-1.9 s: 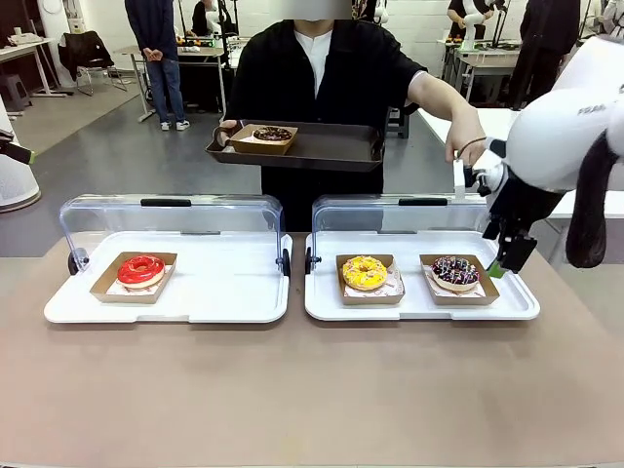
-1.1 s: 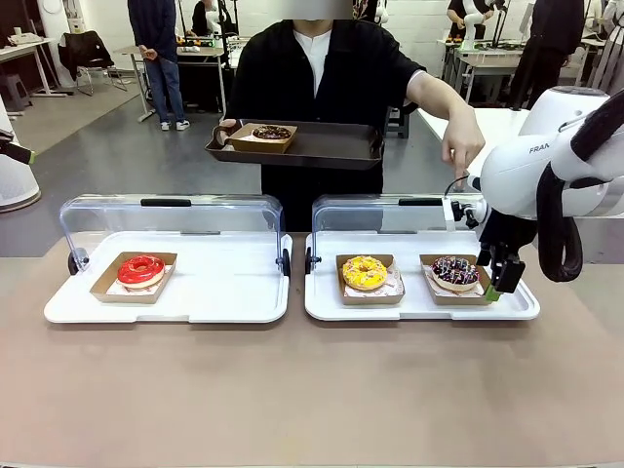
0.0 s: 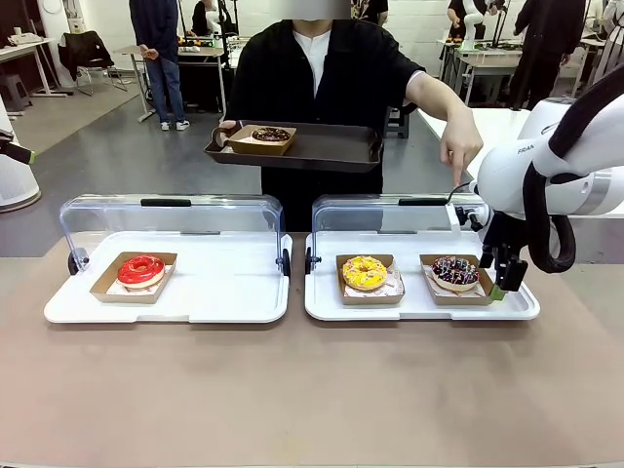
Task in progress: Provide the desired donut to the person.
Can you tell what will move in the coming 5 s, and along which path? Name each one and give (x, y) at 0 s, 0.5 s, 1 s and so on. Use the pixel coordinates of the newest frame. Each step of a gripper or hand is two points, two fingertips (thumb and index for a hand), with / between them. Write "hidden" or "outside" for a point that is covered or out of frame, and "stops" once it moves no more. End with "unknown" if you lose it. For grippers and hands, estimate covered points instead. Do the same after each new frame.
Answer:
boxed chocolate donut with white drizzle and sprinkles: (457, 278) (457, 278) (457, 278) (457, 278) (457, 278) (457, 278) (457, 278) (458, 278) (459, 278) (460, 280) (480, 242)
hand on the right: (444, 163)/(456, 188) (446, 164)/(457, 188) (448, 164)/(459, 190) (447, 165)/(459, 191) (446, 166)/(459, 191) (444, 165)/(457, 190) (444, 165)/(456, 190) (444, 165)/(457, 190) (445, 163)/(457, 188) (445, 156)/(456, 178) (420, 152)/(425, 164)
robot's right gripper: (484, 269)/(494, 299) (480, 275)/(489, 302) (480, 277)/(490, 304) (481, 278)/(492, 305) (484, 280)/(495, 307) (483, 283)/(495, 310) (484, 293)/(491, 308) (487, 301)/(487, 302) (487, 300)/(487, 301) (490, 289)/(491, 289) (525, 258)/(525, 258)

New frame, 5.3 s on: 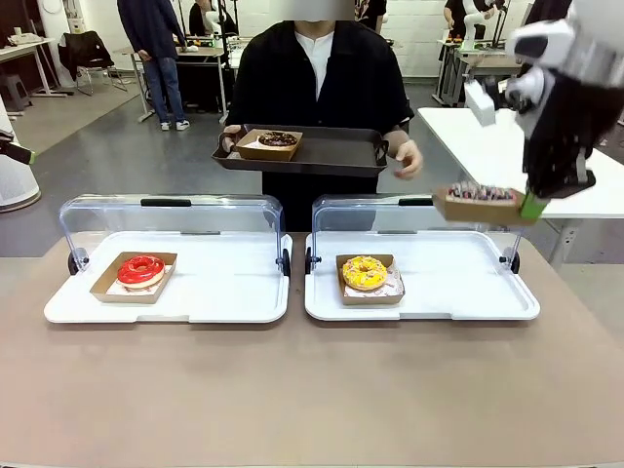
boxed chocolate donut with white drizzle and sprinkles: (485, 204) (460, 163) (462, 161) (463, 160) (446, 157) (401, 152) (356, 146) (359, 163) (357, 172) stops
dark serving tray with handles: (300, 150) (305, 150) (301, 154) (297, 157) (295, 162) (296, 169) (297, 176) (300, 178) (304, 179) (306, 176) (309, 176)
boxed chocolate donut with golden crumb topping: (269, 144) (273, 144) (268, 148) (262, 151) (259, 156) (258, 163) (256, 171) (258, 173) (261, 174) (264, 172) (267, 173)
hand on the left: (239, 128)/(228, 148) (241, 128)/(232, 149) (234, 130)/(224, 153) (227, 133)/(216, 156) (221, 137)/(210, 161) (214, 144)/(206, 169) (208, 151)/(203, 176) (209, 154)/(205, 179) (212, 155)/(208, 179) (214, 152)/(211, 175) (224, 150)/(215, 175)
hand on the right: (399, 158)/(397, 175) (380, 135)/(381, 157) (379, 139)/(382, 160) (379, 144)/(383, 162) (381, 148)/(387, 166) (388, 153)/(393, 173) (395, 158)/(399, 179) (400, 159)/(401, 181) (403, 160)/(403, 182) (403, 156)/(404, 178) (404, 154)/(406, 177)
robot's right gripper: (527, 211)/(528, 211) (502, 168)/(502, 169) (512, 165)/(512, 166) (511, 166)/(512, 167) (485, 152)/(486, 152) (401, 139)/(401, 140) (386, 149)/(386, 149) (390, 167)/(391, 168) (384, 179)/(384, 180) (380, 177)/(382, 185) (376, 164)/(382, 184)

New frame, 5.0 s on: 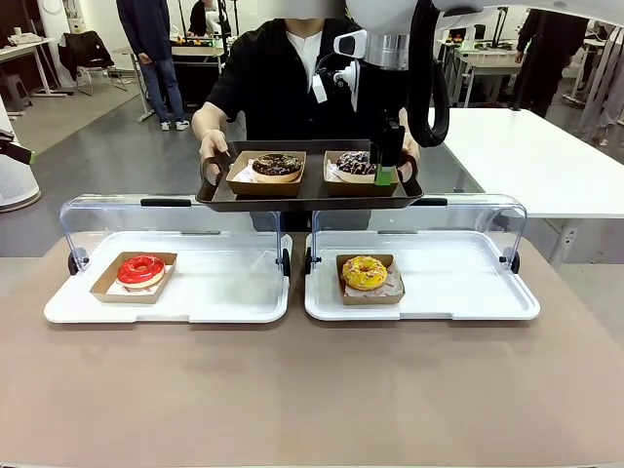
boxed chocolate donut with white drizzle and sprinkles: (360, 173) (357, 172) (354, 173) (354, 171) (374, 161) (415, 147) (456, 135) (478, 136) (489, 145) (509, 151) (518, 154)
dark serving tray with handles: (309, 176) (307, 176) (304, 177) (304, 174) (329, 165) (379, 154) (434, 146) (471, 149) (495, 158) (517, 165) (528, 169)
boxed chocolate donut with golden crumb topping: (267, 173) (266, 172) (263, 173) (265, 170) (295, 160) (351, 152) (423, 147) (473, 151) (505, 161) (530, 169) (540, 173)
hand on the left: (224, 150)/(215, 175) (225, 151)/(215, 174) (221, 150)/(212, 174) (223, 146)/(213, 171) (251, 141)/(243, 163) (304, 139)/(302, 159) (381, 144)/(388, 160) (444, 155)/(454, 167) (491, 170)/(499, 178) (521, 180)/(533, 193) (534, 184)/(547, 198)
hand on the right: (404, 154)/(406, 177) (401, 153)/(402, 177) (400, 153)/(398, 177) (399, 152)/(397, 176) (405, 143)/(409, 163) (419, 127)/(434, 138) (434, 119)/(452, 125) (441, 122)/(458, 126) (446, 132)/(461, 135) (468, 140)/(482, 141) (476, 143)/(491, 145)
robot's right gripper: (376, 164)/(382, 184) (376, 160)/(383, 184) (375, 161)/(382, 184) (375, 161)/(382, 184) (375, 160)/(382, 183) (412, 111)/(414, 125) (469, 93)/(476, 96) (517, 128)/(534, 143) (531, 151)/(549, 172) (540, 163)/(557, 185) (541, 163)/(557, 185)

